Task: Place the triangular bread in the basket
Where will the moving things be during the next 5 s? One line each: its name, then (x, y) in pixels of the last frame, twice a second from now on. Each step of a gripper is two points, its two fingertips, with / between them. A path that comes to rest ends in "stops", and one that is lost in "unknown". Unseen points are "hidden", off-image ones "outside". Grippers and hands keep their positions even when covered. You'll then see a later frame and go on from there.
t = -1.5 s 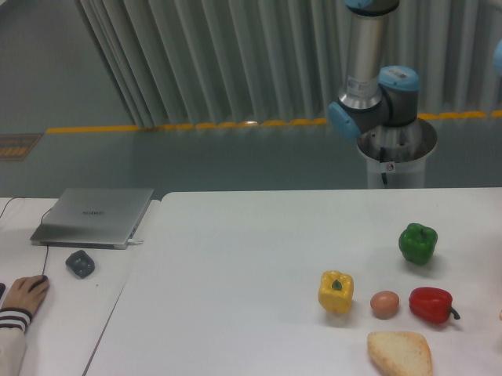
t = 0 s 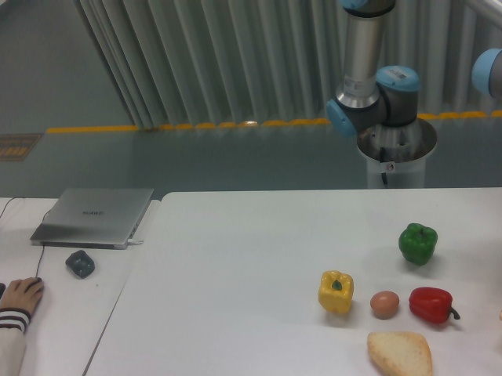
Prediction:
gripper: outside outside/(480, 248) outside/(460, 259) (479, 287)/(428, 295) (438, 314)/(389, 320) (419, 328)/(371, 330) (426, 339)/(377, 341) (442, 343)/(393, 345) (443, 351)/(394, 353) (443, 355)/(394, 356) (438, 358)/(390, 358)

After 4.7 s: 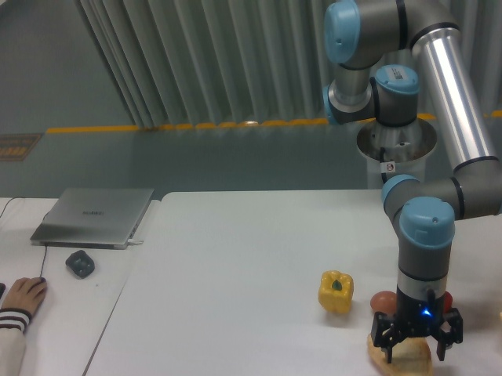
triangular bread: (401, 353) (401, 353) (399, 354) (404, 346) (435, 315) (461, 291) hidden hidden hidden hidden hidden
gripper: (441, 356)/(393, 357) (438, 357)/(390, 357) (417, 359)/(402, 358) (413, 347)/(413, 347) (432, 308)/(432, 308) (482, 277)/(482, 277) outside outside outside outside outside

